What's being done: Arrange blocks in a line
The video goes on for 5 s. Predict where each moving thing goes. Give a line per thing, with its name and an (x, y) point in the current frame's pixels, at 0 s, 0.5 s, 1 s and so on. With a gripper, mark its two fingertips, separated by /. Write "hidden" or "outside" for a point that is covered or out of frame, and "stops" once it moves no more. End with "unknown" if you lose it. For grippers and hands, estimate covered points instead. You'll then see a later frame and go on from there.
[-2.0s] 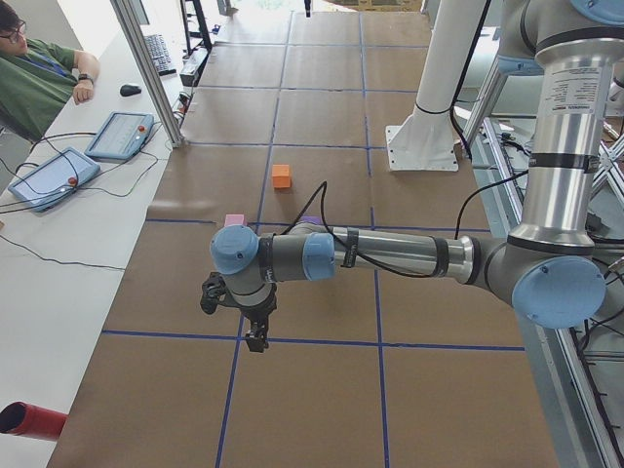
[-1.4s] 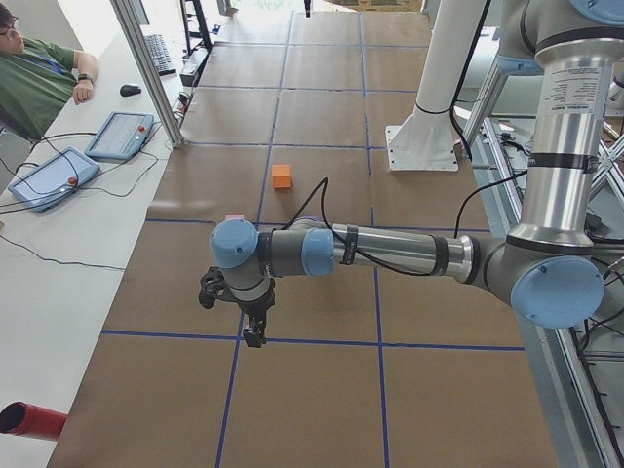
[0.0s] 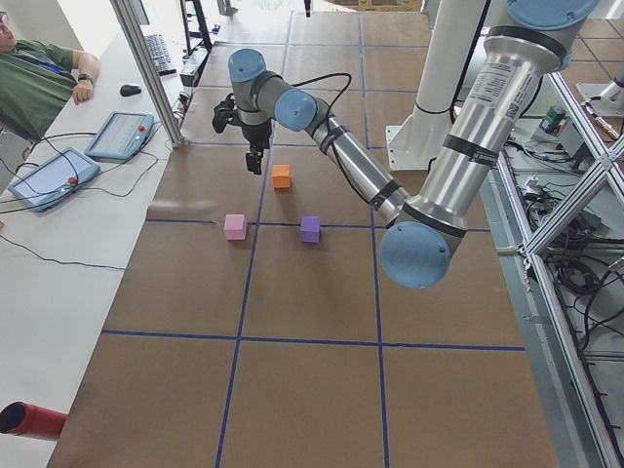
orange block: (282, 176) (282, 176) (282, 176) (282, 176) (282, 176) (282, 176) (281, 175) (277, 169) (273, 162) (272, 173) (273, 194)
robot's left gripper: (259, 171)/(267, 148) (271, 159)/(277, 139) (282, 160)/(286, 142) (280, 173)/(284, 156) (280, 178)/(283, 162) (280, 183)/(282, 167) (281, 183)/(283, 169) (276, 169)/(277, 160) (275, 158)/(277, 149) (271, 188)/(274, 177) (275, 204)/(277, 193)

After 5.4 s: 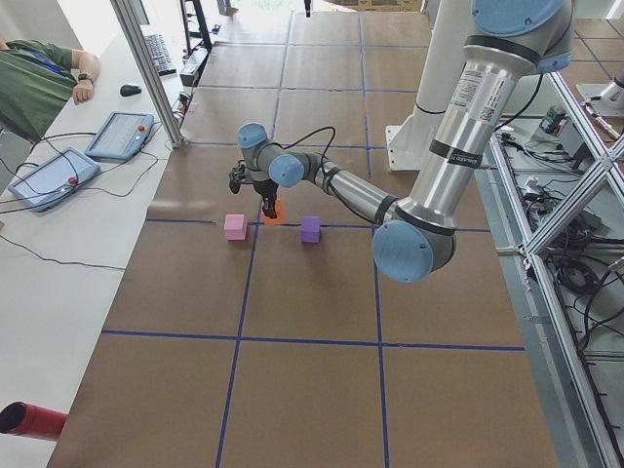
orange block: (274, 213) (273, 217) (272, 221) (273, 224) (274, 225) (276, 225) (277, 225) (278, 226) (279, 226) hidden hidden
robot's left gripper: (274, 217)/(275, 206) (274, 223)/(275, 212) (272, 227)/(274, 216) (273, 230)/(274, 219) (274, 232)/(275, 221) (277, 230)/(277, 219) (277, 231)/(279, 217) (275, 232)/(278, 212) (270, 209)/(274, 188) (247, 204)/(258, 183) (224, 260)/(241, 235)

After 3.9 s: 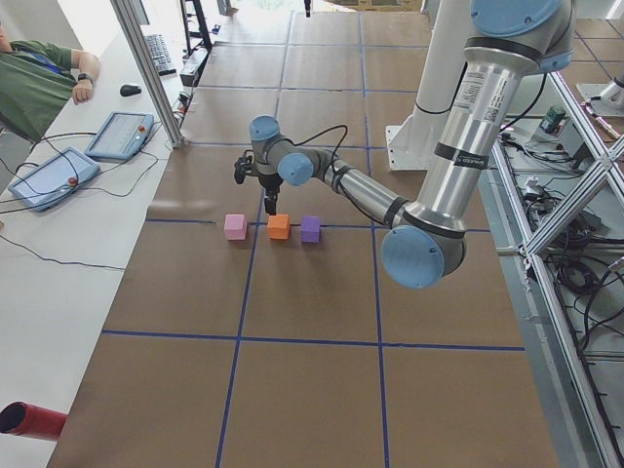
robot's left gripper: (272, 213)/(276, 192) (250, 202)/(261, 181) (226, 247)/(242, 224) (246, 325)/(261, 294) (259, 351)/(272, 318) (262, 356)/(273, 321) (262, 354)/(272, 320) (261, 353)/(271, 319) stops

